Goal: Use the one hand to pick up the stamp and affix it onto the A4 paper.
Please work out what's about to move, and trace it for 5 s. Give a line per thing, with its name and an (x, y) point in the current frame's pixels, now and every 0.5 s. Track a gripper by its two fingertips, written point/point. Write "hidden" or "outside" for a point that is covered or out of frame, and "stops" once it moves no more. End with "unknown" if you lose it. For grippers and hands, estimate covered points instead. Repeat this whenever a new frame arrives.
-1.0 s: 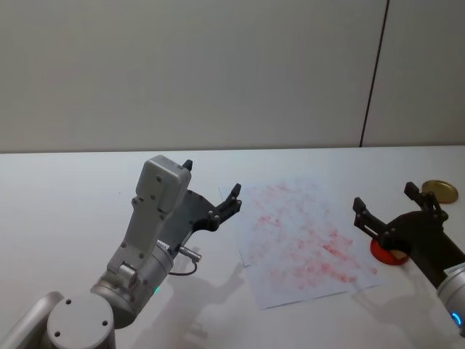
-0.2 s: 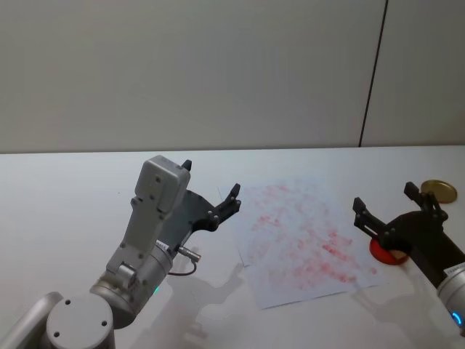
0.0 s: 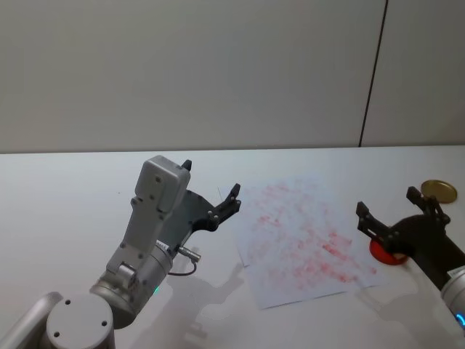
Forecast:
wooden block stamp: (397, 241) (397, 241) (397, 241) (397, 241) (397, 241) (394, 239) (372, 230) (331, 233) (305, 248) (296, 264) (295, 272)
robot's right gripper: (361, 210)/(408, 194) (374, 224)/(418, 209) (378, 236)/(419, 220) (376, 244)/(415, 229) (380, 244)/(405, 234) (388, 240)/(397, 237) (371, 230)/(380, 226) (329, 232)/(338, 227) (300, 252)/(308, 246) (292, 266)/(299, 260) (291, 275)/(298, 269)

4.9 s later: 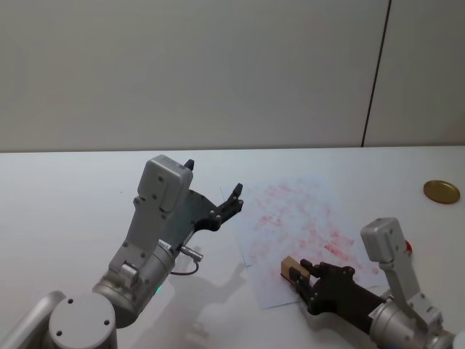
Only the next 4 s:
wooden block stamp: (295, 272) (295, 273) (308, 247) (327, 221) (364, 219) (386, 225) (392, 229) (391, 236) (392, 238)
robot's right gripper: (291, 274)/(298, 268) (291, 279)/(298, 273) (294, 262)/(302, 257) (324, 224)/(332, 218) (362, 220)/(371, 216) (386, 228)/(395, 224) (391, 230)/(400, 226) (387, 238)/(396, 234) (381, 243)/(404, 233)

